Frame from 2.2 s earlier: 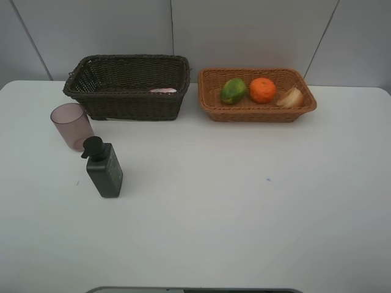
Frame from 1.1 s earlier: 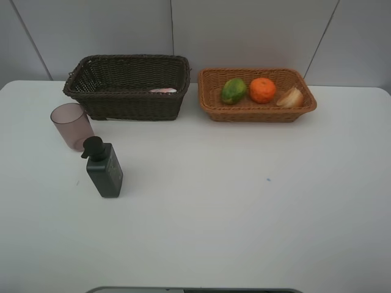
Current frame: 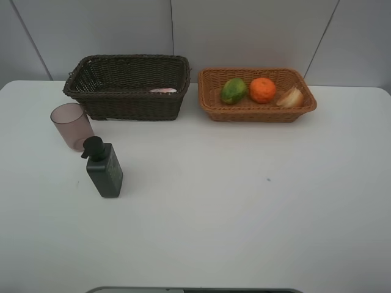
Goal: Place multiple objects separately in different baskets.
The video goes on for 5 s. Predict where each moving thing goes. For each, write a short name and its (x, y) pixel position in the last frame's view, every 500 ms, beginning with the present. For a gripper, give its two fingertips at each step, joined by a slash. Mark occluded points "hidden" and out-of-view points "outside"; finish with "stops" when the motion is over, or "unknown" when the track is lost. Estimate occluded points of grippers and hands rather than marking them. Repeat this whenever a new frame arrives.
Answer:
left gripper: outside (0, 137)/(10, 135) (31, 133)/(75, 133) (54, 142)/(101, 141) (62, 155)/(107, 153) (72, 158)/(117, 154) (79, 159)/(123, 155) (82, 166)/(126, 163) (85, 171)/(126, 168) (92, 170)/(116, 168) (92, 170)/(116, 168)

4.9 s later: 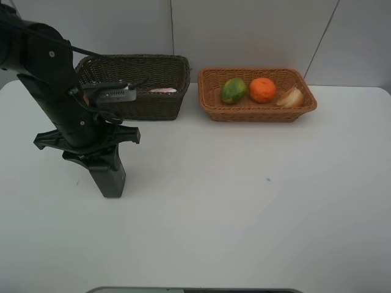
dark green pump bottle: (106, 168) (106, 162) (99, 100) (73, 42) (103, 51) (110, 68) (114, 74) (123, 75) stops
left gripper: (92, 170)/(116, 168) (91, 163)/(117, 162) (81, 99)/(110, 100) (58, 43)/(84, 43) (91, 53)/(114, 54) (99, 67)/(121, 67) (97, 68)/(123, 68) (86, 60)/(123, 61) (70, 65)/(110, 66) (51, 102)/(89, 107) (49, 105)/(88, 115)

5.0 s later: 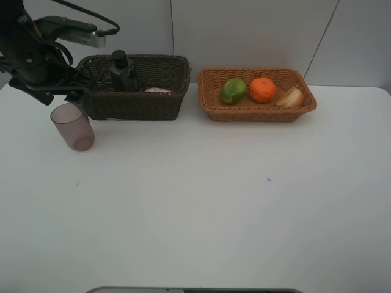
translucent pink cup: (73, 126) (73, 126) (73, 126) (73, 127) (74, 129) (74, 130) (71, 124) (58, 79) (55, 30) (63, 45) (77, 61)
left gripper: (48, 104)/(87, 114) (58, 113)/(95, 126) (69, 124)/(103, 136) (76, 131)/(103, 140) (85, 135)/(91, 138) (85, 136)/(91, 138) (82, 132)/(88, 134) (75, 85)/(82, 86) (74, 35)/(81, 35) (80, 48)/(86, 48) (90, 62)/(96, 62)

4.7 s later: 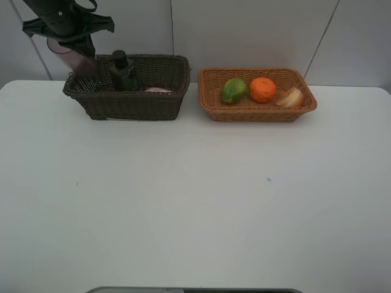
translucent pink cup: (73, 56) (80, 66) (87, 76) (96, 80) stops
left gripper: (87, 57)/(93, 57) (92, 66)/(98, 66) (96, 74)/(105, 73) (84, 67)/(119, 66) (62, 47)/(99, 48) (12, 21)/(46, 22) outside outside outside outside outside

